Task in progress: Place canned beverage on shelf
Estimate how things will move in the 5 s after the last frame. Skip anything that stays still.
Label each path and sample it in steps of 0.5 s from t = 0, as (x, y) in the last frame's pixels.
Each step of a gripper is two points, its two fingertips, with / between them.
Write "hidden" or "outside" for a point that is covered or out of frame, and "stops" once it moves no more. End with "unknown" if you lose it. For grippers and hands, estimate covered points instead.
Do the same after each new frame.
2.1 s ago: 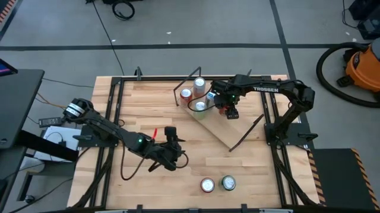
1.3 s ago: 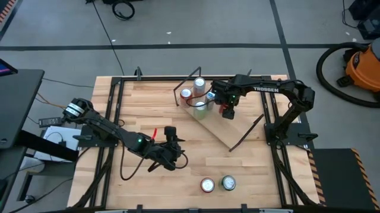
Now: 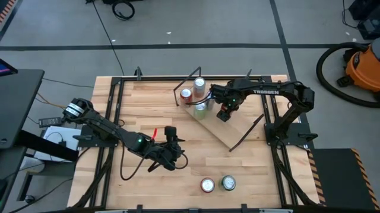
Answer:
robot's left gripper: (185, 140)/(185, 150) (185, 140)/(185, 150) (186, 153)/(185, 163) (190, 162)/(189, 174) (192, 159)/(192, 170) (191, 156)/(191, 167) (190, 156)/(190, 167) (190, 156)/(190, 167) (189, 156)/(189, 167) (187, 154)/(187, 165) (177, 149)/(177, 159)
robot's right gripper: (225, 118)/(233, 108) (226, 117)/(234, 105) (223, 123)/(229, 109) (219, 147)/(219, 130) (227, 177)/(225, 159) (229, 190)/(226, 172) (227, 194)/(224, 176) (227, 188)/(225, 173) (223, 177)/(221, 163) (216, 162)/(214, 148) (210, 143)/(211, 129)

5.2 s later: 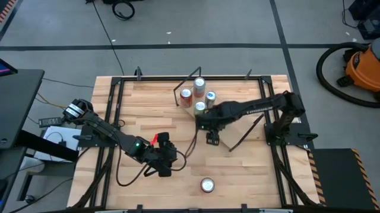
robot's left gripper: (177, 149)/(177, 159) (177, 149)/(178, 159) (177, 149)/(178, 159) (177, 149)/(178, 159) (177, 149)/(178, 159) (177, 149)/(178, 159) (177, 149)/(178, 159) (177, 149)/(178, 159) (177, 149)/(178, 159) (179, 161)/(180, 171) (177, 165)/(178, 176)
robot's right gripper: (210, 136)/(212, 124) (208, 124)/(212, 113) (207, 125)/(211, 114) (210, 127)/(210, 115) (212, 127)/(211, 115) (213, 127)/(212, 114) (214, 126)/(214, 112) (213, 122)/(214, 107) (212, 144)/(210, 127) (210, 178)/(207, 159) (208, 193)/(204, 174)

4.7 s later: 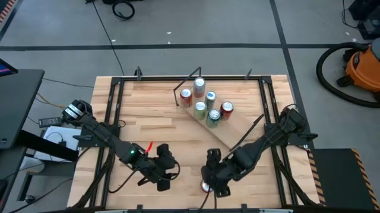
red soda can: (207, 185) hidden hidden hidden hidden hidden hidden hidden hidden hidden (238, 120)
robot's right gripper: (211, 186)/(207, 167) (206, 199)/(201, 180) (209, 195)/(203, 178) (208, 186)/(206, 171) (212, 169)/(211, 155) (217, 153)/(218, 138) (226, 139)/(230, 126) (234, 127)/(240, 116) (235, 125)/(242, 115) stops

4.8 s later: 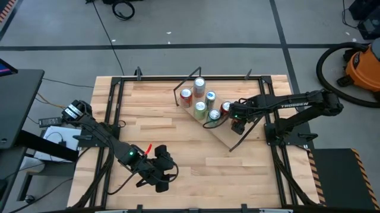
robot's left gripper: (176, 165)/(177, 175) (177, 165)/(177, 175) (179, 156)/(178, 167) (181, 147)/(180, 157) (172, 134)/(172, 143) (164, 127)/(165, 134) (156, 119)/(158, 126) (152, 119)/(154, 125) (151, 122)/(152, 128) stops
robot's right gripper: (235, 126)/(243, 114) (236, 121)/(244, 109) (237, 120)/(242, 107) (234, 132)/(235, 116) (238, 131)/(237, 116) (245, 129)/(243, 115) (246, 129)/(244, 115) (247, 135)/(243, 121) (251, 143)/(244, 130) (251, 145)/(247, 140) (248, 144)/(248, 144)

